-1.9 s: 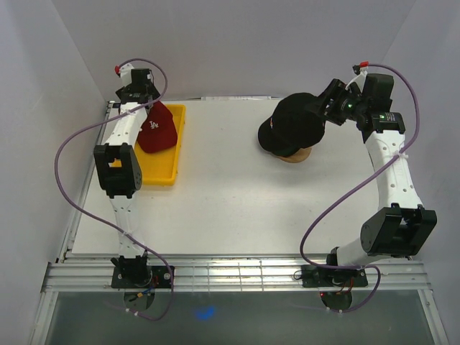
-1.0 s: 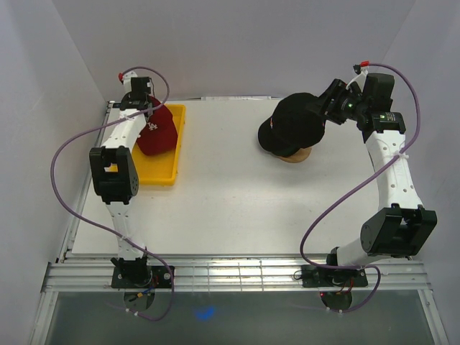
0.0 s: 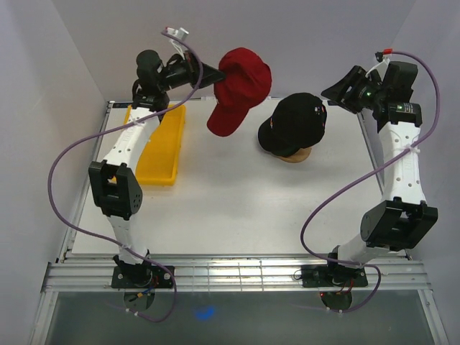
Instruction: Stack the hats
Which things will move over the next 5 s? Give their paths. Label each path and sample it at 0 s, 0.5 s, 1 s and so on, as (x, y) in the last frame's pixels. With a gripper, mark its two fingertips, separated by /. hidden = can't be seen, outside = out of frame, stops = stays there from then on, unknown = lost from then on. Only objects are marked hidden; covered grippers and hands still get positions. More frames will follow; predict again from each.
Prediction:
red baseball cap: (239, 89) (267, 99) (280, 105) (283, 106) (287, 107) (289, 111) (289, 115) (290, 116) (292, 117) stops
robot's left gripper: (225, 74)/(225, 74) (256, 83)/(256, 83) (270, 88)/(270, 88) (272, 91)/(272, 91) (277, 92)/(277, 92) (277, 95)/(277, 95) (276, 103)/(276, 103) (279, 105)/(279, 105) (276, 112)/(278, 115) (262, 103)/(268, 109) (242, 121)/(249, 119)
robot's right gripper: (322, 92)/(331, 99) (314, 85)/(321, 92) (313, 88)/(320, 95) (316, 89)/(323, 96) (319, 92)/(323, 95) (325, 92)/(326, 93) (321, 95)/(323, 95) (322, 97)/(323, 98) (324, 101)/(325, 102) (327, 104)/(328, 105) (329, 107)/(329, 107)

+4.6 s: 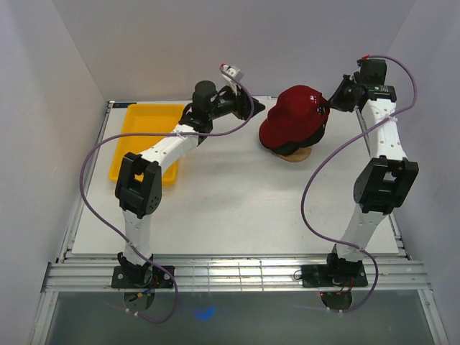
robot's left gripper: (258, 101)/(264, 106) (243, 125)/(250, 123) (250, 124)/(257, 119) (257, 121)/(264, 117) (261, 131)/(268, 128) (261, 133)/(268, 130) (268, 134)/(268, 134) (267, 135)/(267, 135) (260, 136)/(260, 136) (259, 118)/(266, 118) (263, 109)/(272, 110)
robot's right gripper: (328, 104)/(328, 105) (329, 107)/(329, 107) (327, 110)/(327, 110) (327, 109)/(327, 109) (324, 112)/(324, 112) (323, 114)/(323, 114) (322, 115)/(322, 115) (324, 116)/(324, 116) (329, 118)/(329, 118) (329, 109)/(334, 113) (324, 102)/(333, 108)

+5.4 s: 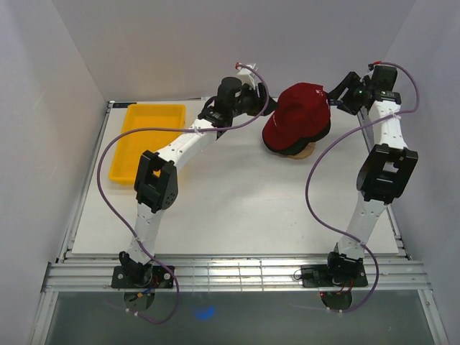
robot's left gripper: (267, 103)/(278, 105) (271, 97)/(281, 99) (277, 93)/(287, 95) (279, 96)/(288, 97) (279, 96)/(288, 98) (279, 96)/(288, 98) (278, 96)/(288, 97) (254, 131)/(263, 128) (255, 130)/(263, 126) (259, 125)/(266, 120) (259, 126)/(267, 121)
robot's right gripper: (327, 97)/(338, 106) (340, 92)/(346, 103) (331, 103)/(336, 113) (328, 104)/(332, 113) (331, 109)/(332, 110) (332, 114)/(332, 114) (329, 119)/(329, 119) stops

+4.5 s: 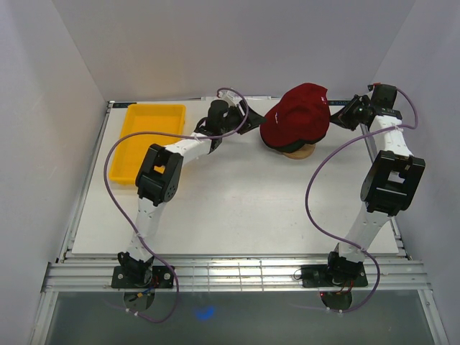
robot's left gripper: (259, 125)/(266, 120) (259, 126)/(266, 121) (261, 127)/(268, 122) (261, 127)/(268, 122) (260, 128)/(267, 123) (259, 134)/(266, 129) (260, 132)/(267, 128) (261, 133)/(267, 129) (260, 134)/(266, 130) (261, 133)/(267, 129) (264, 128)/(270, 124)

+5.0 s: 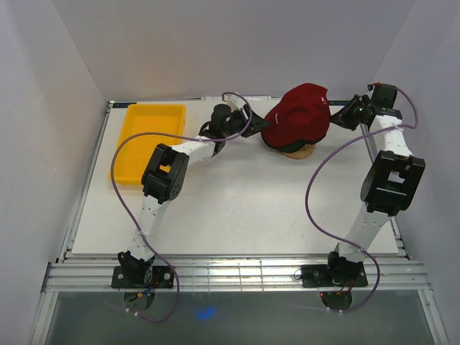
robot's left gripper: (264, 128)/(270, 124) (265, 129)/(271, 125) (268, 132)/(271, 129) (261, 140)/(264, 138) (261, 116)/(264, 115) (266, 106)/(274, 105) (271, 126)/(277, 125) (272, 133)/(273, 133) (271, 139)/(271, 139) stops
robot's right gripper: (330, 120)/(330, 120) (329, 120)/(329, 120) (328, 122)/(328, 122) (330, 113)/(334, 118) (331, 101)/(339, 110) (333, 105)/(342, 115) (321, 94)/(330, 103) (321, 94)/(331, 103) (322, 92)/(333, 102) (321, 77)/(333, 85) (301, 58)/(309, 65)

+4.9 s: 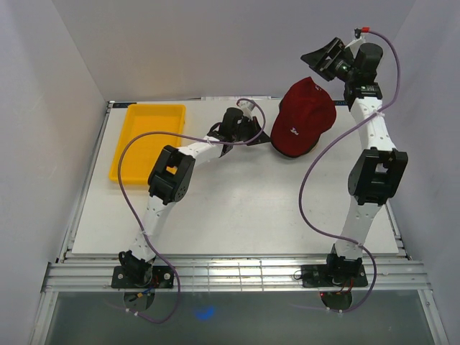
robot's left gripper: (271, 140)/(271, 140) (271, 140)/(271, 140) (271, 140)/(271, 140) (268, 141)/(268, 141) (258, 131)/(260, 131) (261, 113)/(268, 113) (274, 102)/(280, 103) (280, 110)/(285, 111) (286, 114)/(286, 114) (282, 122)/(282, 122) (280, 125)/(280, 125)
robot's right gripper: (303, 57)/(310, 64) (303, 76)/(311, 83) (306, 80)/(314, 85) (311, 84)/(320, 89) (310, 80)/(322, 87) (325, 78)/(338, 89) (325, 107)/(336, 118) (328, 104)/(336, 114) (330, 104)/(335, 110) (333, 105)/(336, 108) (333, 103)/(343, 115)

